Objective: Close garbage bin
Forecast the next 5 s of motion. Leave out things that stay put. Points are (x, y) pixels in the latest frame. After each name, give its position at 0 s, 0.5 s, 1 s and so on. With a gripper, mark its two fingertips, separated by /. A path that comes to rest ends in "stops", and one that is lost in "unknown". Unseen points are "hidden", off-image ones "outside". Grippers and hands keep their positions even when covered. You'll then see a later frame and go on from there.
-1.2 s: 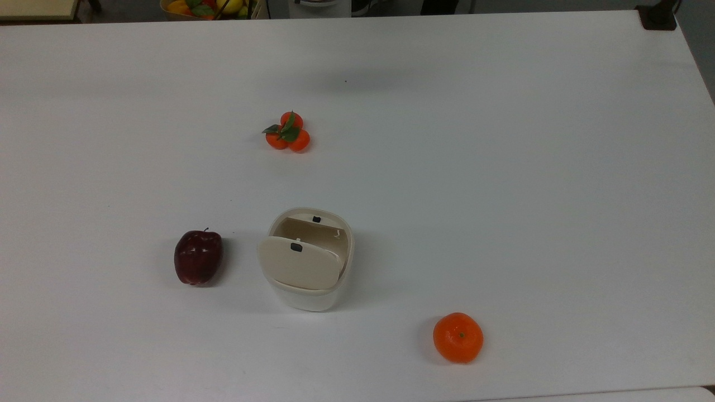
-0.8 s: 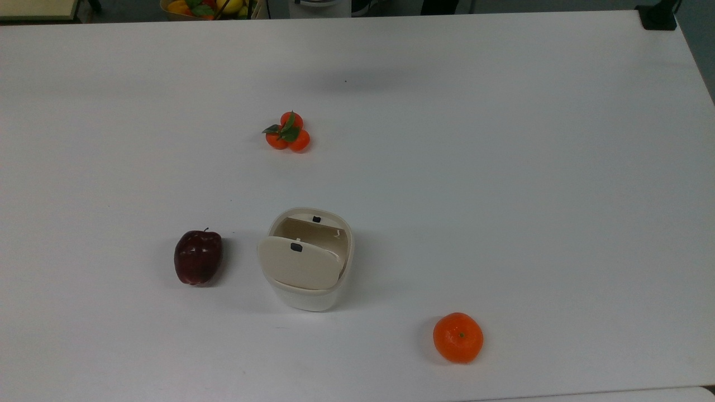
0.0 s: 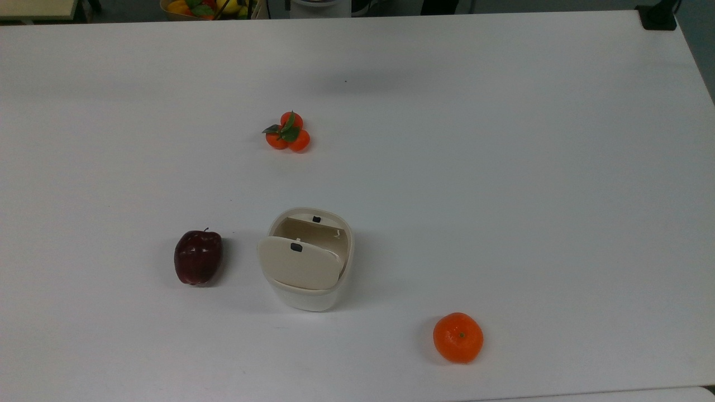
cream garbage bin lid: (301, 264) (301, 264) (301, 264) (301, 264) (301, 264) (300, 263) (301, 258) (305, 253) stops
gripper: (244, 4)/(288, 8) (271, 24)/(272, 24) (272, 82)/(273, 82) (269, 149)/(270, 149) (269, 214)/(270, 214) (276, 249)/(276, 249) (278, 252)/(279, 252) (295, 235)/(296, 235) (307, 230)/(307, 230) stops

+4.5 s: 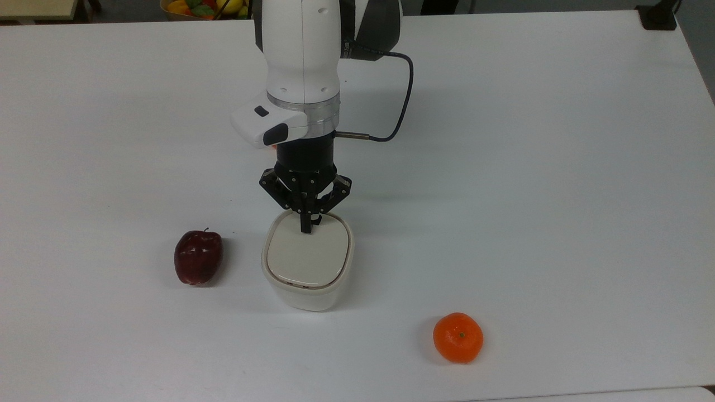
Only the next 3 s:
gripper: (308, 230)/(308, 230) (308, 230)/(309, 230) (310, 230)/(310, 230) (310, 227)/(311, 227) (302, 161)/(302, 161) (291, 71)/(292, 71) (273, 36)/(297, 38)

